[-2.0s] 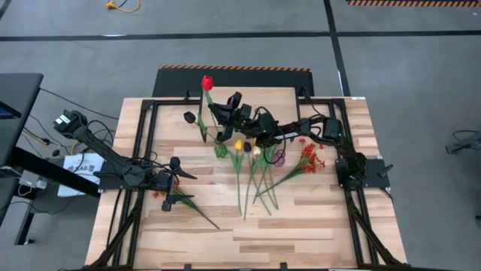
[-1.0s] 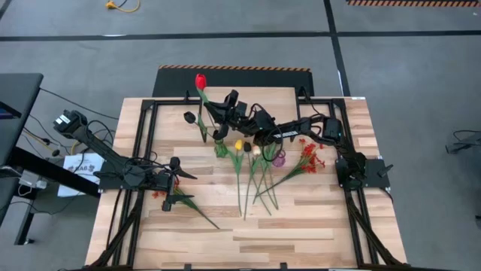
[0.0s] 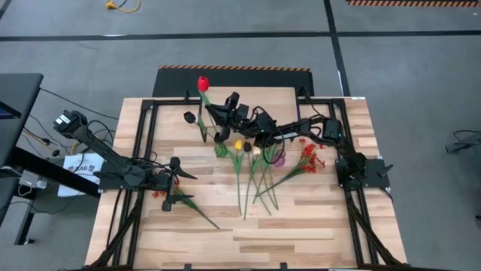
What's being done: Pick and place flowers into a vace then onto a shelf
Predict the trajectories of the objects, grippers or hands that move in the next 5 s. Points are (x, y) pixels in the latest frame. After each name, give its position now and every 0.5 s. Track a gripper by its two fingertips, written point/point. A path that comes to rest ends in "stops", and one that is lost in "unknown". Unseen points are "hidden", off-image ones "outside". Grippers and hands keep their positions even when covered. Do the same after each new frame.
red tulip: (208, 102) (210, 98) (209, 99) (205, 116) (201, 133) (213, 127) (221, 126) (213, 142) (206, 158) (201, 168) (201, 168)
robot's left gripper: (197, 179)/(195, 196) (197, 179)/(195, 196) (197, 179)/(195, 196) (197, 179)/(195, 196) (197, 179)/(194, 195) (197, 179)/(194, 195) (197, 174)/(195, 190) (192, 166)/(191, 182) (189, 158)/(189, 175) (197, 155)/(198, 170) (199, 155)/(198, 170)
robot's right gripper: (207, 104)/(207, 104) (209, 100)/(209, 100) (208, 102)/(208, 102) (206, 108)/(206, 107) (198, 132)/(198, 132) (220, 132)/(220, 132) (227, 135)/(227, 135) (212, 168)/(212, 168) (202, 166)/(202, 166) stops

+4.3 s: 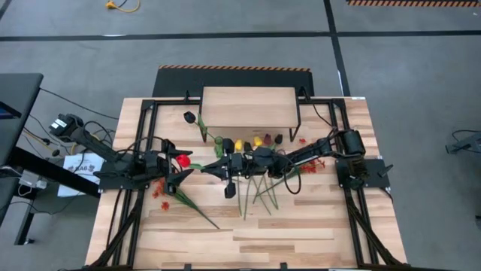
robot's left gripper: (193, 153)/(194, 169) (199, 156)/(198, 172) (199, 153)/(199, 169) (199, 155)/(199, 170) (199, 161)/(199, 167) (199, 163)/(199, 165) (199, 167)/(199, 167) stops

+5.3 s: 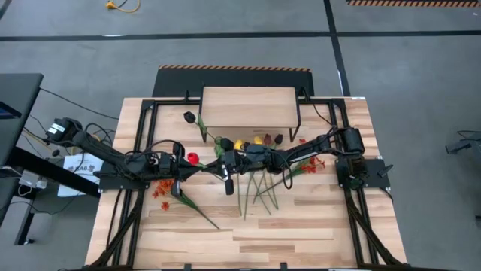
red tulip: (205, 167) (205, 167) (206, 163) (211, 139) (217, 115) (217, 111) (215, 114) (214, 117) (215, 127) (212, 127) (217, 116)
robot's left gripper: (203, 167)/(203, 167) (203, 164)/(203, 170) (201, 166)/(202, 174) (193, 171)/(193, 180) stops
robot's right gripper: (202, 168)/(202, 168) (202, 168)/(202, 168) (203, 162)/(203, 162) (207, 135)/(207, 135) (214, 109)/(214, 109) (214, 107)/(214, 107) (212, 109)/(212, 109) (211, 113)/(211, 113) (208, 121)/(211, 116) (209, 132)/(212, 124) (222, 136)/(225, 128)

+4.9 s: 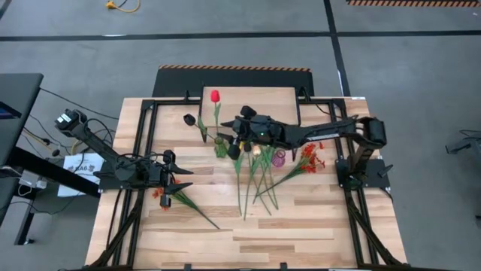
robot's right gripper: (218, 133)/(221, 125) (237, 158)/(238, 152) (236, 169)/(239, 163) (242, 164)/(246, 160) (244, 165)/(248, 160) (247, 168)/(250, 164) stops

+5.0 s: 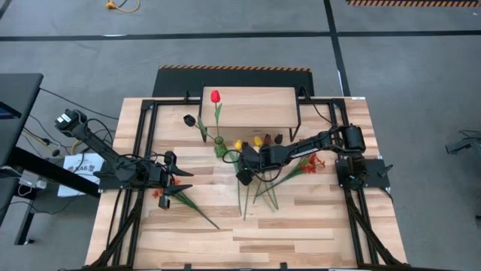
black tulip: (253, 173) (255, 169) (253, 166) (254, 164) (247, 164) (225, 165) (205, 169) (199, 174) (197, 175) (195, 175) (193, 166)
robot's left gripper: (193, 176)/(192, 185) (193, 176)/(192, 185) (193, 176)/(192, 185) (193, 176)/(192, 185) (194, 178)/(193, 186) (194, 178)/(192, 187) (194, 178)/(192, 186) (194, 172)/(193, 180) (193, 169)/(193, 178) (195, 174)/(195, 175) (196, 169)/(196, 169)
robot's right gripper: (247, 167)/(250, 164) (246, 165)/(246, 164) (244, 161)/(244, 160) (244, 160)/(244, 160) (246, 163)/(247, 163) (225, 165)/(225, 165) (200, 166)/(200, 166) (195, 175)/(195, 175) (197, 176)/(197, 176) (198, 180)/(198, 177) (202, 182)/(203, 173)

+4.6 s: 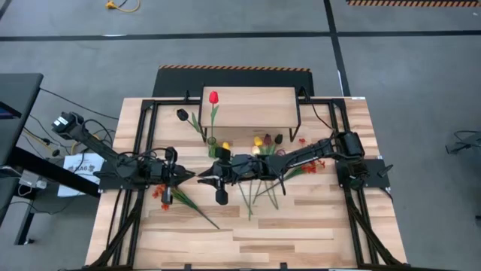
black tulip: (195, 175) (192, 164) (190, 152) (189, 141) (192, 133) (190, 132) (190, 132) (195, 133) (203, 135) (223, 159) (227, 165)
robot's left gripper: (195, 174)/(195, 175) (195, 168)/(195, 168) (187, 153)/(187, 153) (196, 139)/(196, 139) (198, 132)/(198, 132) (196, 132)/(196, 132) (196, 132)/(196, 132) (199, 131)/(200, 133) (199, 127)/(201, 134) (196, 122)/(200, 129) (195, 142)/(196, 150)
robot's right gripper: (198, 180)/(198, 176) (205, 182)/(205, 173) (209, 185)/(209, 176) (215, 187)/(215, 178) (216, 187)/(216, 179) (217, 187)/(216, 179) (217, 187)/(216, 179) (217, 187)/(217, 179) (217, 188)/(217, 180) (217, 188)/(217, 181) (223, 189)/(223, 182)

